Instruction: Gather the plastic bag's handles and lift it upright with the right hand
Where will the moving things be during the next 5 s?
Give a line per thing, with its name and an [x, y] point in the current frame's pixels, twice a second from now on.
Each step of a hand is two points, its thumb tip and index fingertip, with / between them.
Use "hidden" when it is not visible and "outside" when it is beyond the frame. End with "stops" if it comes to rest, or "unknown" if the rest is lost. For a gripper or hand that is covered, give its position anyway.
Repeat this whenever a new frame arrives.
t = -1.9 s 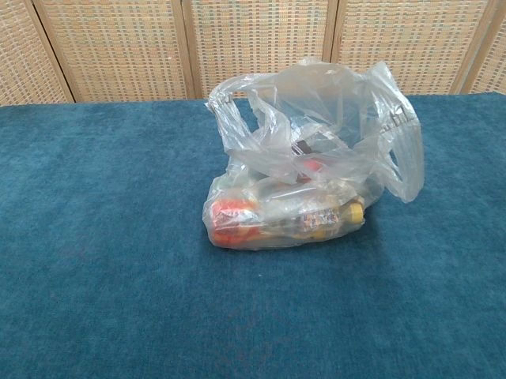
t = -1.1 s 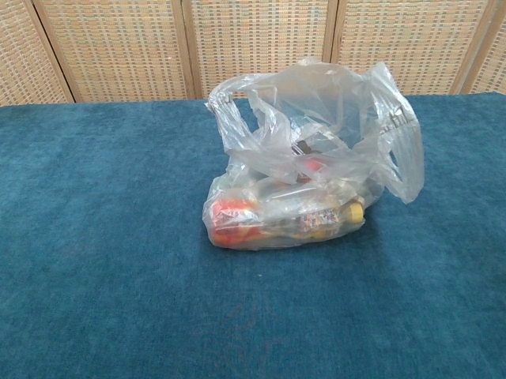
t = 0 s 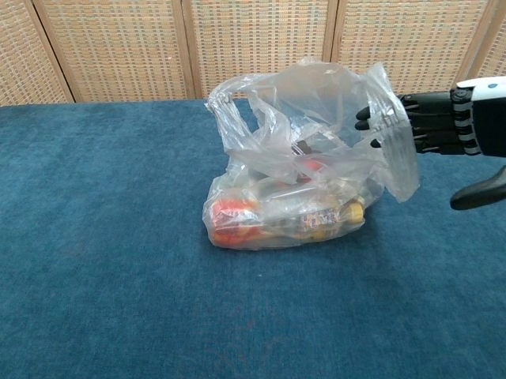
clear plastic bag with groceries: [308, 158] [297, 156] [296, 155] [296, 152] [296, 152] [296, 152] [296, 151] [297, 150] [298, 147] [299, 145] [301, 144]
left robot hand: outside outside outside outside outside outside outside outside [65, 100]/[96, 8] [163, 117]/[195, 41] [215, 121]/[246, 66]
right robot hand: [452, 203]/[372, 144] [382, 143]/[308, 124] [329, 62]/[274, 88] [285, 3]/[241, 41] [274, 6]/[244, 38] [263, 3]/[241, 27] [283, 3]/[276, 24] [299, 5]/[299, 24] [321, 1]/[312, 7] [334, 0]/[323, 1] [339, 0]/[329, 1]

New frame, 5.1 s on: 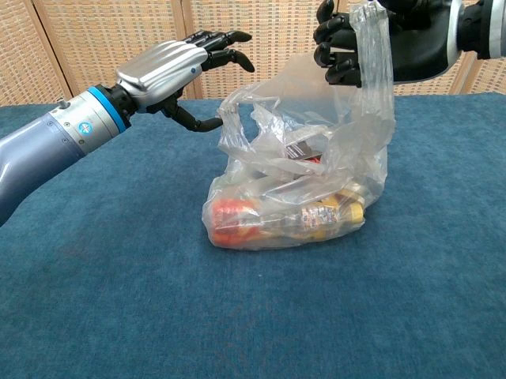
clear plastic bag with groceries: [302, 144] [301, 144] [302, 144] [303, 142] [304, 139] [304, 130] [306, 128] [304, 123] [303, 120] [301, 114] [299, 111]
left robot hand: [222, 121]/[253, 70] [205, 113]/[238, 62] [203, 118]/[234, 75] [232, 115]/[249, 91] [244, 86]/[247, 71] [230, 21]/[232, 4] [247, 0]/[248, 0] outside outside outside outside
right robot hand: [340, 0]/[330, 1] [349, 0]/[339, 0] [352, 0]/[342, 0] [350, 0]/[339, 0] [356, 0]/[345, 0] [352, 0]/[342, 0] [349, 0]/[339, 0] [348, 0]/[339, 2] [349, 0]/[338, 0] [335, 0]/[325, 0] [326, 0]/[316, 0]

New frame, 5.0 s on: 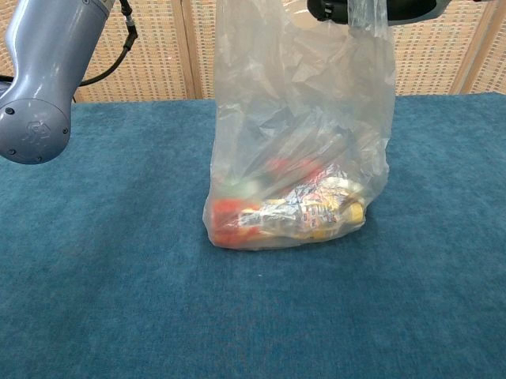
right robot hand: [326, 0]/[316, 0] [291, 0]/[260, 0] [278, 0]/[242, 0] [279, 0]/[243, 0] [269, 0]/[232, 0] [264, 0]/[231, 0] [270, 0]/[240, 0] [284, 0]/[262, 0] [300, 0]/[286, 0] [307, 0]/[300, 0] [310, 0]/[304, 0]

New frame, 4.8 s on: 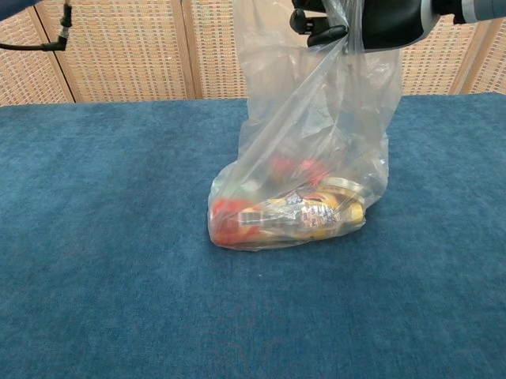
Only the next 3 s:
clear plastic bag with groceries: [307, 115] [308, 115] [307, 113] [304, 110] [304, 106] [296, 97] [289, 91]
right robot hand: [309, 0]/[303, 0] [311, 0]/[305, 0] [304, 0]/[299, 0] [289, 0]/[284, 0] [295, 0]/[289, 0] outside outside

